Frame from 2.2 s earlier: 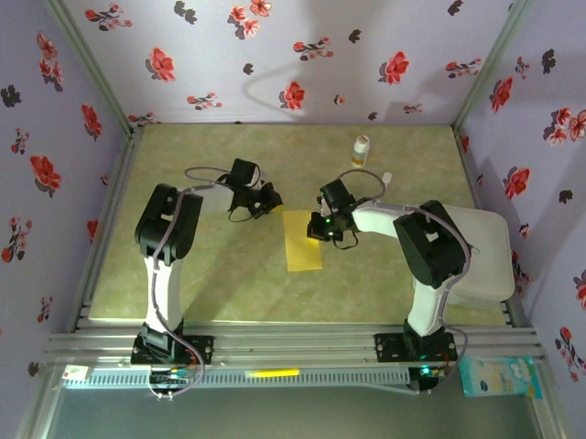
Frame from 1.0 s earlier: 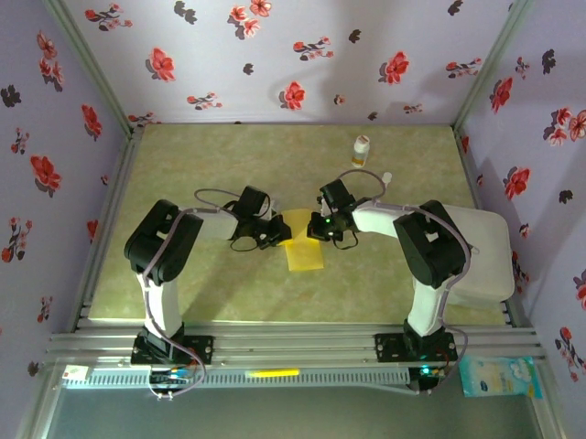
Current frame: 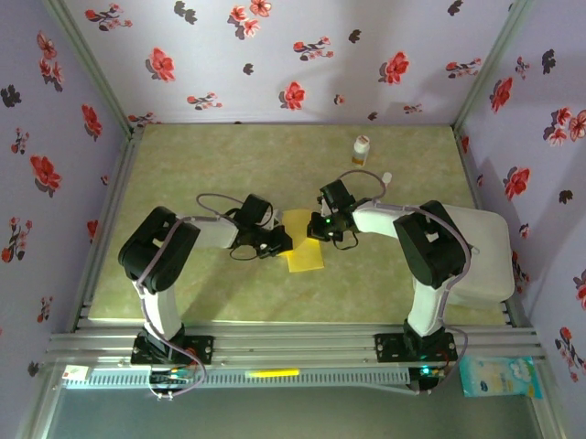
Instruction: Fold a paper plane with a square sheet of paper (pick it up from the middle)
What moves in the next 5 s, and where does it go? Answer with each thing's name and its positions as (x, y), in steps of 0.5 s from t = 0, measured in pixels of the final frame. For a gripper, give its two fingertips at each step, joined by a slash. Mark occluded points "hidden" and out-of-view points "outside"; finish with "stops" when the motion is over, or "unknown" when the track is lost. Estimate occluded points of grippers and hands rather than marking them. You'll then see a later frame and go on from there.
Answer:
robot's left gripper: (292, 249)/(293, 249) (292, 246)/(293, 245) (291, 246)/(292, 245) (296, 265)/(297, 264) (293, 260)/(294, 260) (295, 217)/(296, 217) (291, 220)/(291, 220) (289, 223)/(289, 223) (289, 223)/(289, 223) (289, 223)/(290, 223) (293, 219)/(293, 218)
robot's right gripper: (310, 236)/(310, 236) (310, 236)/(310, 236) (310, 236)/(310, 236) (310, 236)/(310, 236) (310, 236)/(310, 236) (318, 227)/(324, 230) (317, 246)/(324, 251) (317, 255)/(325, 261) (314, 258)/(322, 264) (310, 251)/(317, 256) (308, 243)/(313, 249)

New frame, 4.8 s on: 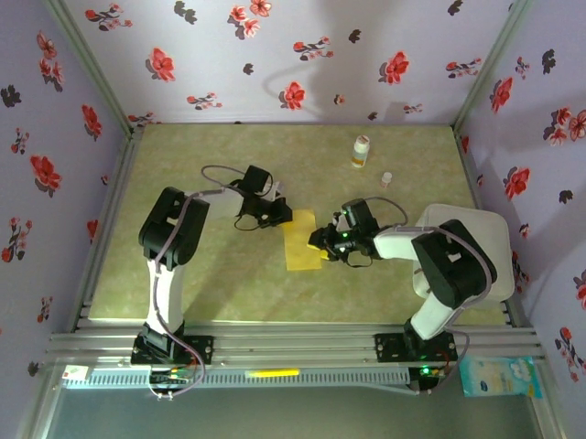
robot's left gripper: (292, 220)/(292, 220) (294, 216)/(295, 216) (294, 216)/(295, 216) (290, 208)/(296, 206) (297, 238)/(305, 241) (305, 246)/(318, 259) (309, 241)/(317, 250) (313, 245)/(313, 245) (311, 240)/(311, 240) stops
robot's right gripper: (309, 244)/(315, 250) (309, 240)/(314, 246) (311, 240)/(314, 244) (312, 240)/(312, 240) (314, 237)/(314, 237) (313, 236)/(314, 237) (313, 236)/(314, 237) (312, 235)/(315, 238) (327, 227)/(333, 235) (325, 241)/(326, 242) (317, 247)/(317, 247)

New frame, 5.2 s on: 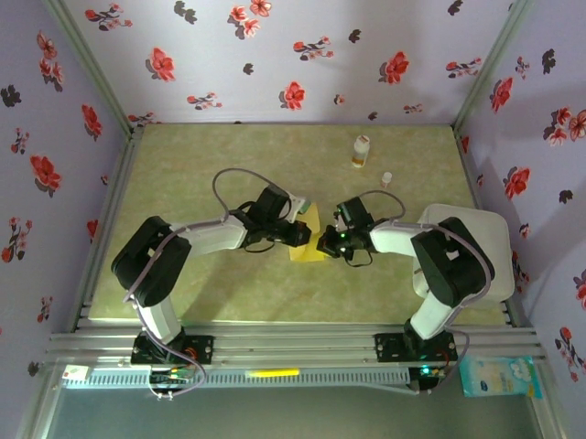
robot's left gripper: (310, 236)/(310, 236) (306, 236)/(306, 236) (306, 238)/(306, 238) (303, 241)/(303, 241) (299, 235)/(299, 235) stops
robot's right gripper: (319, 250)/(319, 250) (322, 249)/(323, 249) (317, 249)/(318, 249) (319, 250)/(319, 250) (319, 250)/(319, 250) (319, 250)/(319, 250) (319, 250)/(319, 250) (319, 250)/(319, 250) (317, 247)/(319, 247) (305, 231)/(305, 231) (306, 237)/(306, 237)

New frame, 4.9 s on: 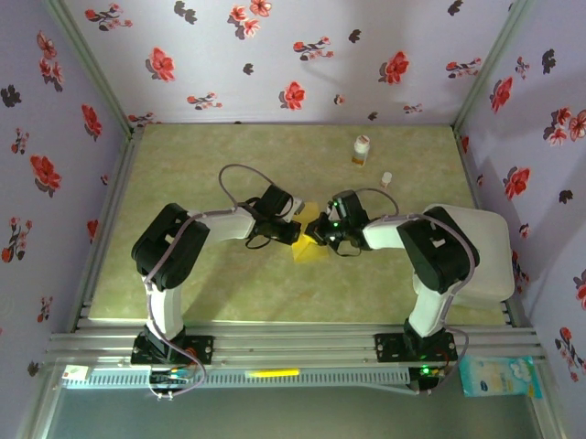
robot's left gripper: (296, 235)/(296, 235) (296, 235)/(296, 235) (296, 235)/(296, 235) (296, 235)/(296, 235) (296, 235)/(296, 235) (296, 235)/(296, 235) (296, 235)/(296, 235) (290, 229)/(297, 231) (306, 232)/(306, 232) (311, 245)/(311, 245) (310, 247)/(310, 247)
robot's right gripper: (305, 234)/(305, 234) (308, 237)/(308, 237) (315, 231)/(315, 231) (319, 227)/(319, 227) (321, 227)/(321, 227) (312, 226)/(312, 226) (310, 234)/(310, 234) stops

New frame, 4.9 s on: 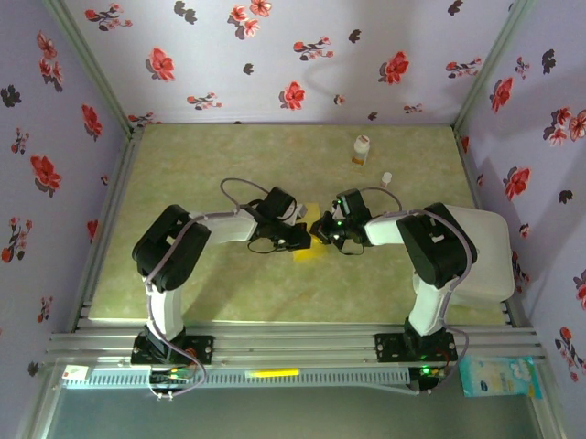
robot's left gripper: (310, 247)/(310, 247) (307, 252)/(307, 252) (305, 254)/(305, 254) (301, 259)/(301, 259) (294, 262)/(294, 262) (306, 246)/(306, 246) (301, 252)/(301, 252) stops
robot's right gripper: (311, 233)/(311, 234) (311, 234)/(311, 234) (311, 234)/(312, 234) (311, 234)/(312, 234) (311, 234)/(312, 234) (311, 234)/(312, 234) (316, 235)/(316, 235) (305, 242)/(305, 242) (314, 234)/(315, 234) (323, 223)/(323, 223) (316, 235)/(316, 235)

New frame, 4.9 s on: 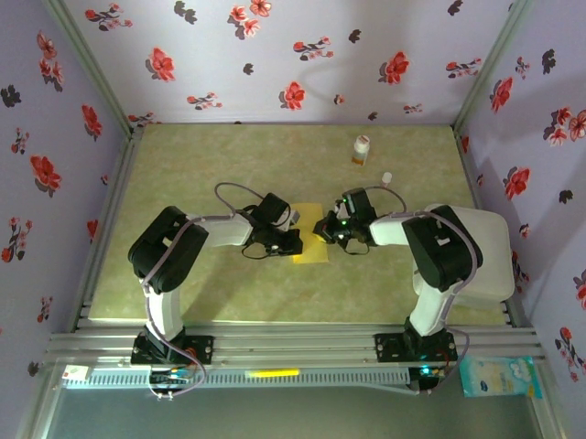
robot's left gripper: (301, 252)/(301, 252) (306, 244)/(306, 244) (312, 241)/(312, 241) (310, 248)/(310, 248) (303, 255)/(303, 255) (293, 264)/(293, 264) (302, 235)/(302, 235) (300, 242)/(300, 242) stops
robot's right gripper: (314, 233)/(314, 233) (316, 235)/(316, 235) (316, 235)/(316, 235) (316, 235)/(316, 235) (316, 235)/(316, 235) (316, 235)/(316, 235) (315, 233)/(315, 233) (318, 231)/(321, 233) (320, 247)/(326, 250) (320, 249)/(326, 253) (318, 255)/(324, 259)

